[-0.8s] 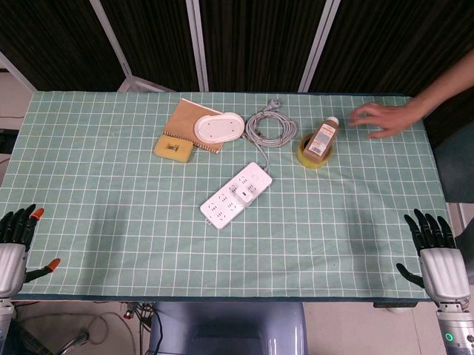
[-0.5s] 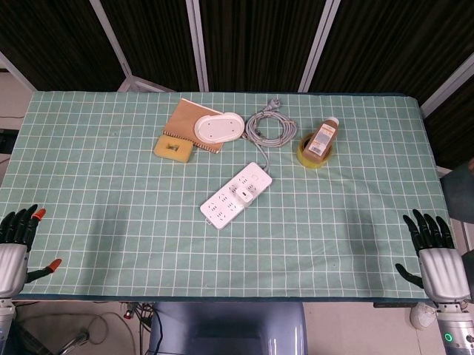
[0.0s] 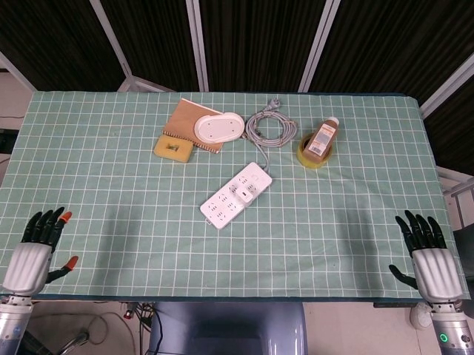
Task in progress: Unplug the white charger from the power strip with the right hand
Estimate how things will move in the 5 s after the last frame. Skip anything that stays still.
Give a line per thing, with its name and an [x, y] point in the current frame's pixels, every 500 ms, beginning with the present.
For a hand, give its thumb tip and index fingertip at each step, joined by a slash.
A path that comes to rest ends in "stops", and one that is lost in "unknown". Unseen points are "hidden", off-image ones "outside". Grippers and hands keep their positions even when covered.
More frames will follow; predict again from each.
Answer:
left robot hand: [76, 257]/[70, 213] [141, 240]/[156, 207] [176, 239]/[193, 211] [204, 240]/[221, 216] [207, 242]/[224, 219] [210, 241]/[227, 219] [210, 241]/[227, 219] stops
right robot hand: [390, 266]/[396, 217] [368, 248]/[368, 198] [341, 233]/[330, 184] [310, 220]/[289, 174] [284, 220]/[256, 180] [276, 217]/[247, 178] [265, 209]/[242, 186] [254, 203]/[236, 187] [254, 201]/[234, 183] stops

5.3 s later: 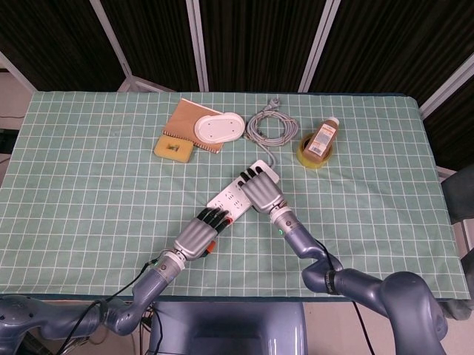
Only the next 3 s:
white charger: hidden hidden hidden hidden hidden [298, 179] [286, 169]
left robot hand: [214, 243]/[231, 220] [215, 243]/[232, 221] [216, 245]/[233, 223] [215, 240]/[231, 216] [207, 228]/[220, 201] [167, 213]/[173, 175] [123, 232]/[121, 190]
right robot hand: [255, 199]/[238, 183] [256, 199]/[240, 183] [258, 197]/[240, 178] [266, 191]/[247, 170] [280, 187]/[262, 163] [313, 196]/[299, 166] [332, 214]/[321, 174]

